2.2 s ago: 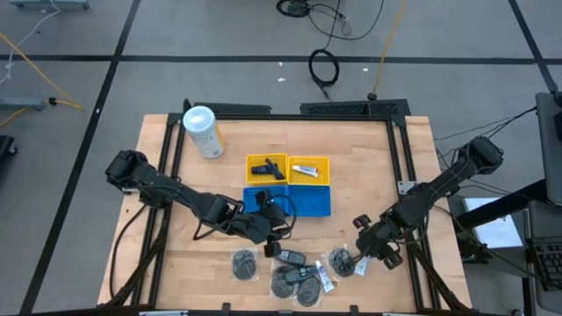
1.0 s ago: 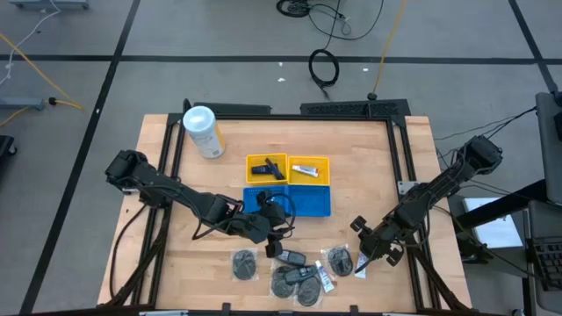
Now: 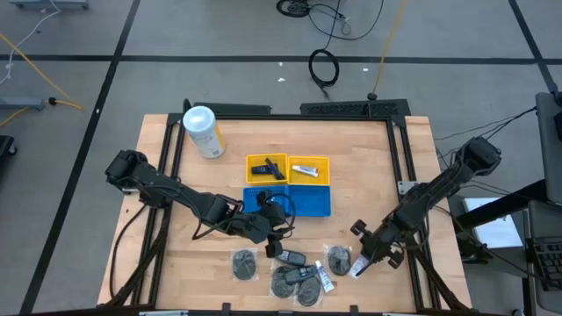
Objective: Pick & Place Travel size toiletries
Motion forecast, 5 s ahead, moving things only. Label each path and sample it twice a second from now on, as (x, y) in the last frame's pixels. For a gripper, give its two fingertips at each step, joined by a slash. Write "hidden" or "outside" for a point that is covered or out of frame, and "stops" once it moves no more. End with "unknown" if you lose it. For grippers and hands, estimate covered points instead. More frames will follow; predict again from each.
white toothpaste tube: (360, 265) (359, 266) (350, 257) (328, 224) (320, 184) (314, 176) (308, 168) (308, 174) (309, 178) stops
dark oval item in clear wrapper: (339, 260) (338, 259) (324, 247) stops
robot's right gripper: (368, 258)/(364, 254) (368, 258)/(366, 255) (359, 250)/(357, 248) (336, 222)/(336, 218) (329, 187)/(329, 184) (322, 174)/(322, 171) (316, 170)/(317, 167) (316, 170)/(317, 166) (312, 188)/(312, 184) (329, 247)/(326, 244) (330, 270)/(326, 264)

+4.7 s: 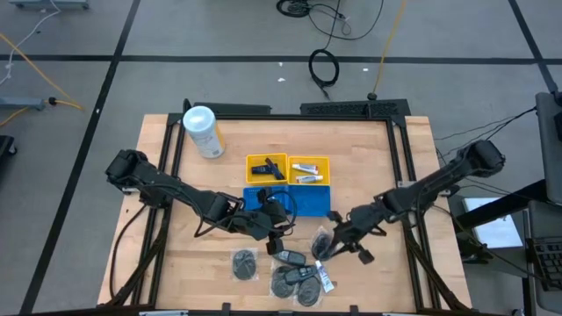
robot's right gripper: (332, 258)/(329, 254) (329, 271)/(323, 265) (324, 264)/(318, 258) (323, 267)/(317, 261) (323, 266)/(317, 260) (321, 267)/(315, 262) (321, 267)/(317, 259) (320, 280)/(321, 272) (312, 273)/(314, 266) (313, 281)/(316, 274) (314, 279)/(317, 272)

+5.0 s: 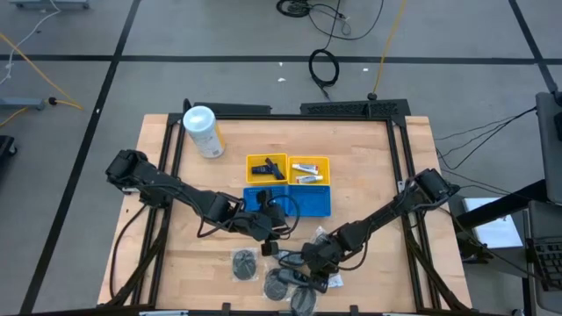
robot's right gripper: (314, 279)/(317, 272) (312, 294)/(313, 289) outside outside (318, 306)/(316, 301) (317, 301)/(315, 290) (316, 297)/(314, 288) (312, 293)/(310, 284) (317, 292)/(315, 283) (318, 286)/(316, 279) (316, 284)/(316, 281)

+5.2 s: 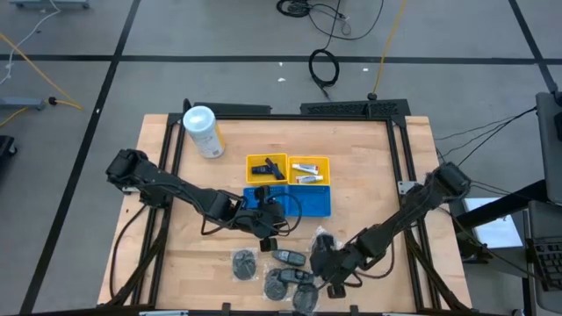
white toothpaste tube: (330, 273) (316, 218) (308, 170) (306, 166) (304, 167) stops
robot's right gripper: (314, 275)/(313, 271) (306, 215)/(306, 212) (303, 167)/(304, 165) (302, 159)/(303, 155) (300, 159)/(303, 154) (297, 165)/(299, 160) (297, 199)/(298, 194) (309, 248)/(308, 242) (310, 271)/(308, 265) (306, 276)/(302, 260) (305, 270)/(303, 255)

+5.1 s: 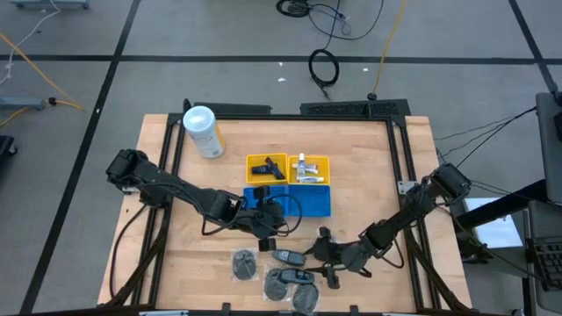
small dark gray bottle: (290, 257) (289, 258) (284, 260) (284, 259) (282, 259) (281, 259) (281, 260) (279, 261) (278, 261) (278, 259) (283, 250)
robot's right gripper: (304, 269)/(303, 255) (300, 268)/(300, 254) (293, 268)/(294, 255) (291, 268)/(292, 254) (288, 266)/(289, 253) (288, 267)/(289, 254) (287, 266)/(288, 251) (285, 266)/(285, 251) (277, 269)/(277, 255) (277, 268)/(277, 256) (284, 258)/(284, 246)

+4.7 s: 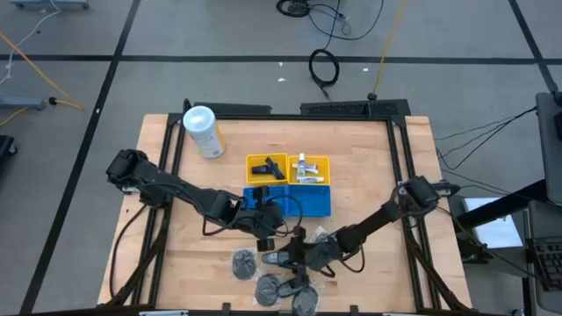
small dark gray bottle: (278, 258) (285, 244) (302, 223) (318, 215) (322, 211) (325, 204) (324, 202) (323, 198) (322, 196) (321, 195) (317, 191)
robot's left gripper: (283, 212)/(284, 222) (285, 212)/(286, 223) (296, 212)/(297, 222) (306, 197)/(307, 206) (308, 194)/(310, 202) (313, 196)/(314, 204) (318, 192)/(318, 200) (319, 193)/(318, 201) (319, 195)/(318, 203) (319, 197)/(317, 206) (319, 197)/(316, 211)
robot's right gripper: (279, 265)/(279, 252) (289, 251)/(289, 238) (306, 228)/(308, 216) (318, 221)/(321, 208) (318, 216)/(322, 203) (319, 206)/(325, 194) (318, 205)/(324, 192) (316, 198)/(322, 185) (314, 191)/(321, 179) (314, 189)/(321, 177) (313, 187)/(320, 175)

